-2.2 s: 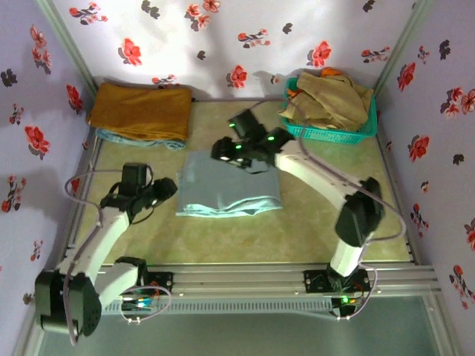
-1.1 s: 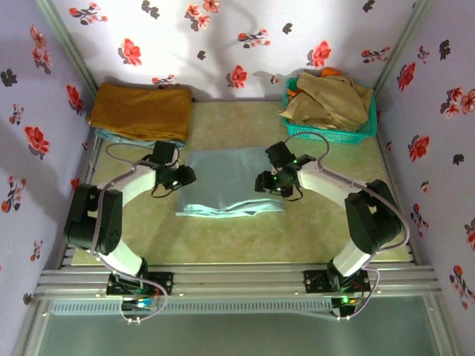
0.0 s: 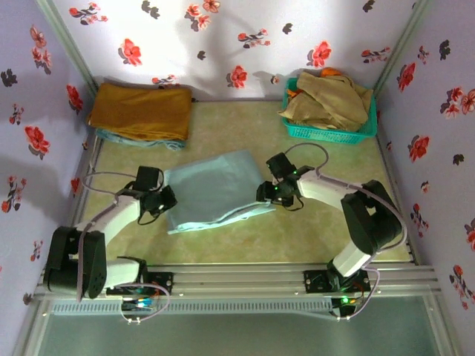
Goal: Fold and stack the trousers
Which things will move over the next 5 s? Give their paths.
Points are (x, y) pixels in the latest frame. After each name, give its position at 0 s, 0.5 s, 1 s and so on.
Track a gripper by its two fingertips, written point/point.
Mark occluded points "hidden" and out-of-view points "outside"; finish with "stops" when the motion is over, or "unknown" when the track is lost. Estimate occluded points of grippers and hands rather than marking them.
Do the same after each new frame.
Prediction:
brown folded trousers: (141, 112) (141, 112) (141, 112) (141, 112) (141, 112) (141, 112) (148, 115) (160, 120) (174, 126) stops
folded blue jeans: (142, 125) (142, 125) (142, 125) (142, 125) (142, 125) (142, 125) (150, 126) (163, 131) (177, 136) stops
robot's left gripper: (172, 202)/(172, 201) (157, 199)/(168, 192) (185, 208)/(193, 204) (174, 194)/(188, 187) (170, 148)/(185, 139) (176, 147)/(186, 140) (184, 144)/(184, 143) (221, 150)/(222, 149) (203, 147)/(221, 137) (163, 210)/(181, 195) (166, 215)/(174, 207)
robot's right gripper: (262, 198)/(276, 201) (262, 192)/(277, 194) (247, 189)/(259, 192) (248, 182)/(262, 187) (252, 164)/(274, 171) (265, 164)/(286, 174) (266, 168)/(286, 177) (267, 172)/(287, 181) (263, 175)/(282, 180) (256, 179)/(275, 181) (254, 178)/(271, 181)

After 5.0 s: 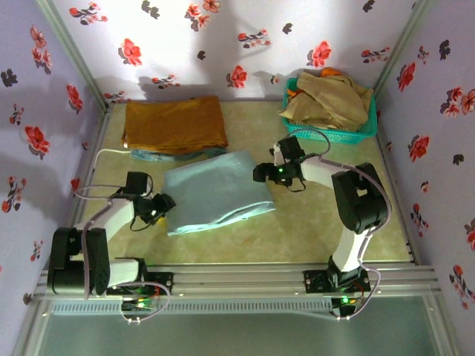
light blue folded trousers: (216, 192) (220, 189) (217, 176) (207, 144) (196, 134) (184, 129) (173, 125) (171, 124) (170, 124) (166, 123) (158, 120)
brown folded trousers: (174, 126) (174, 126) (174, 126) (174, 126) (174, 126) (174, 126) (174, 126) (174, 126) (174, 126) (172, 125) (165, 123)
folded blue jeans: (177, 136) (177, 136) (177, 136) hidden hidden hidden (177, 136) (177, 136) (177, 136) (174, 135) (166, 133)
robot's left gripper: (166, 215)/(174, 207) (176, 200)/(176, 200) (172, 186)/(173, 186) (159, 151)/(159, 151) (139, 120)/(139, 120) (131, 114)/(131, 114) (118, 135)/(127, 128) (99, 132)/(113, 119) (181, 140)/(181, 140) (176, 137)/(176, 137) (152, 130)/(152, 129)
robot's right gripper: (254, 178)/(271, 181) (250, 185)/(251, 185) (255, 179)/(256, 180) (249, 147)/(250, 148) (227, 121)/(228, 121) (215, 112)/(216, 112) (225, 116)/(235, 123) (224, 119)/(234, 126) (244, 136)/(255, 143) (263, 143)/(274, 152) (265, 140)/(275, 148)

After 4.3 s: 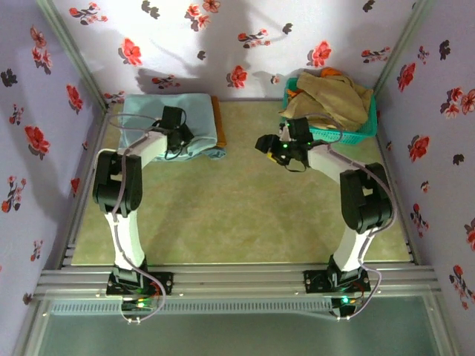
light blue folded trousers: (168, 125) (161, 121) (154, 118) (147, 115) stops
brown folded trousers: (174, 126) (168, 124) (161, 122) (154, 119) (153, 118) stops
folded blue jeans: (177, 136) (169, 134) (161, 132) (152, 130) stops
robot's left gripper: (184, 139)/(184, 139) (155, 132)/(155, 131) (159, 146)/(159, 146) (182, 120)/(182, 120) (210, 138)/(211, 137) (194, 119)/(194, 119) (195, 109)/(195, 109) (209, 126)/(217, 120) (138, 143)/(169, 138) (120, 182)/(148, 177) (122, 167)/(148, 162)
robot's right gripper: (257, 147)/(268, 155) (264, 141)/(275, 149) (266, 135)/(276, 144) (270, 132)/(282, 142) (271, 134)/(285, 144) (277, 137)/(290, 148) (281, 141)/(296, 151) (298, 143)/(317, 155) (322, 142)/(350, 151) (316, 169)/(342, 171) (327, 160)/(352, 167)

